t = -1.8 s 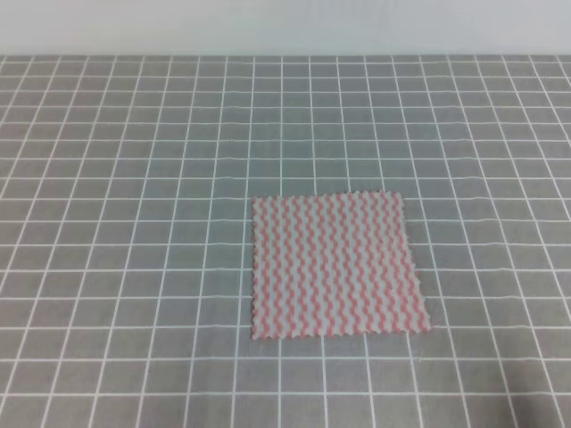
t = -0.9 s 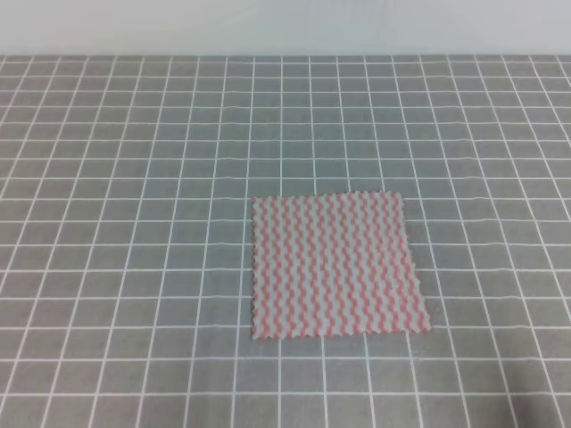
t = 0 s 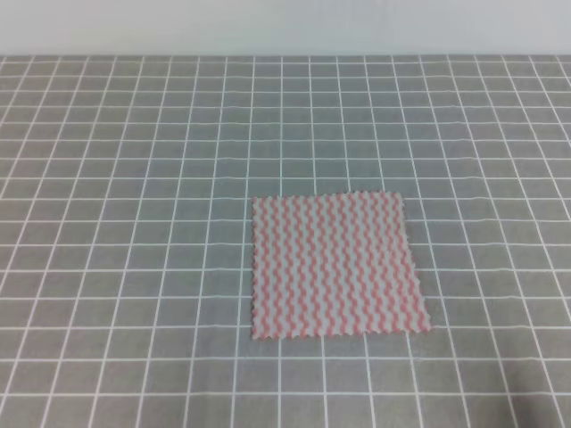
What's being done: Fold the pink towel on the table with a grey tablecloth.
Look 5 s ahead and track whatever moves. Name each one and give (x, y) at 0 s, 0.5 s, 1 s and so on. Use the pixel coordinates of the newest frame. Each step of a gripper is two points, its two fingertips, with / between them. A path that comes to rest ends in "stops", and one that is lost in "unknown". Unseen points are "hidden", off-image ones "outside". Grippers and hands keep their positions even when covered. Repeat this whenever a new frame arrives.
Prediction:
left gripper: outside outside outside outside outside outside outside (114, 302)/(106, 343) (170, 293)/(169, 322) (179, 295)/(181, 321) (181, 297)/(185, 321)
right gripper: outside outside outside outside outside (509, 289)/(518, 309) (470, 292)/(484, 312) (437, 294)/(451, 311) (410, 301)/(427, 316) (390, 308)/(416, 327) (386, 303)/(413, 323)

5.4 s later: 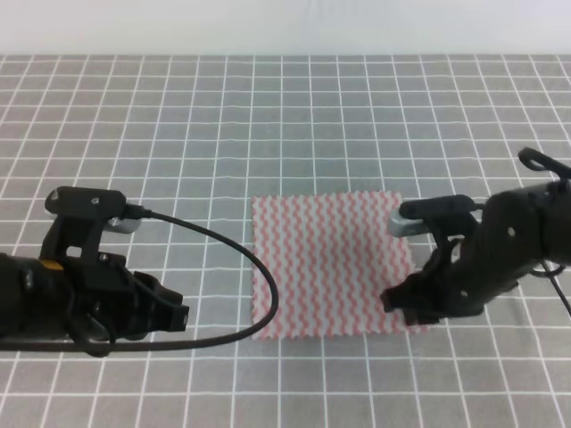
pink zigzag towel: (335, 266) (335, 266) (335, 266) (335, 266) (335, 266) (335, 266) (330, 261) (323, 254) (319, 248) stops
left gripper: (182, 299)/(186, 322) (193, 311)/(186, 347) (212, 326)/(192, 366) (214, 327)/(193, 367) (214, 327)/(193, 367) (214, 326)/(193, 366) (213, 328)/(188, 373) (236, 333)/(211, 384) (280, 340)/(260, 389) (292, 334)/(273, 379) (287, 322)/(274, 373)
right gripper: (384, 300)/(410, 322) (378, 275)/(413, 295) (385, 289)/(418, 313) (382, 297)/(411, 325) (385, 298)/(417, 325) (381, 294)/(412, 323) (370, 266)/(404, 291) (360, 238)/(395, 257) (356, 226)/(390, 241) stops

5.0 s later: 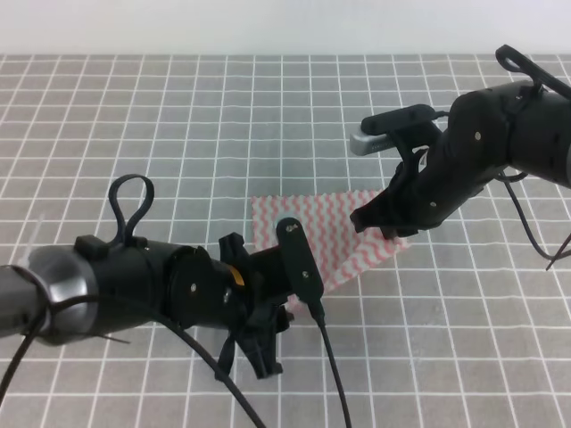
pink zigzag towel: (319, 247) (319, 247) (324, 239) (329, 231) (329, 227) (329, 223) (329, 220) (330, 218) stops
left gripper: (287, 322)/(274, 373) (287, 322)/(276, 373) (279, 279)/(276, 323) (273, 242)/(275, 281) (274, 224)/(275, 264) (277, 213)/(278, 253) (279, 201)/(279, 242) (276, 204)/(277, 244) (272, 196)/(274, 234) (268, 184)/(268, 219) (270, 189)/(274, 214)
right gripper: (355, 224)/(388, 237) (355, 224)/(388, 237) (364, 218)/(397, 232) (369, 213)/(402, 226) (365, 207)/(398, 218) (362, 197)/(396, 209) (362, 191)/(399, 203) (365, 187)/(400, 199) (365, 180)/(395, 193) (371, 173)/(396, 188) (370, 188)/(392, 210)

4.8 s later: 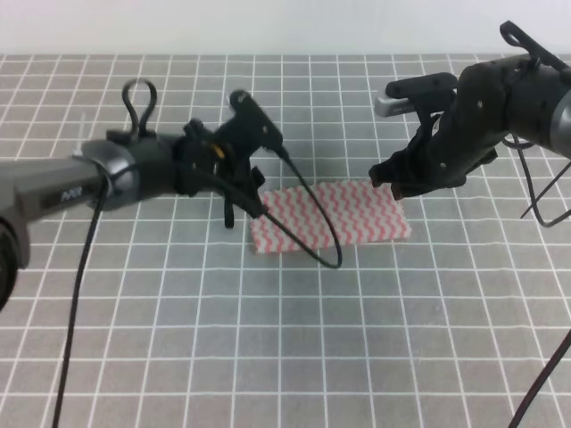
pink zigzag towel: (327, 216) (327, 216) (327, 216) (317, 218) (308, 220) (293, 222) (286, 224) stops
left gripper: (260, 179)/(260, 214) (279, 200)/(289, 215) (279, 221)/(288, 236) (272, 200)/(281, 214) (263, 178)/(272, 192) (228, 141)/(236, 157) (212, 125)/(216, 144) (214, 129)/(214, 152) (203, 117)/(201, 143) (173, 83)/(166, 119) outside
right gripper: (373, 177)/(397, 197) (367, 199)/(387, 224) (366, 200)/(390, 227) (349, 188)/(372, 217) (330, 177)/(352, 208) (282, 182)/(300, 210) (254, 193)/(269, 222) (247, 204)/(257, 235) (252, 171)/(266, 198) (318, 76)/(348, 103) (453, 95)/(480, 164)

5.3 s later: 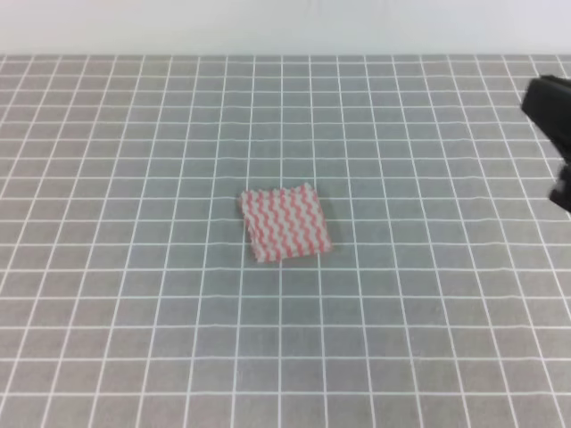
right gripper: (525, 105)/(551, 196) (518, 152)/(546, 242) (505, 207)/(530, 290) (498, 240)/(520, 319) outside outside outside outside outside outside outside

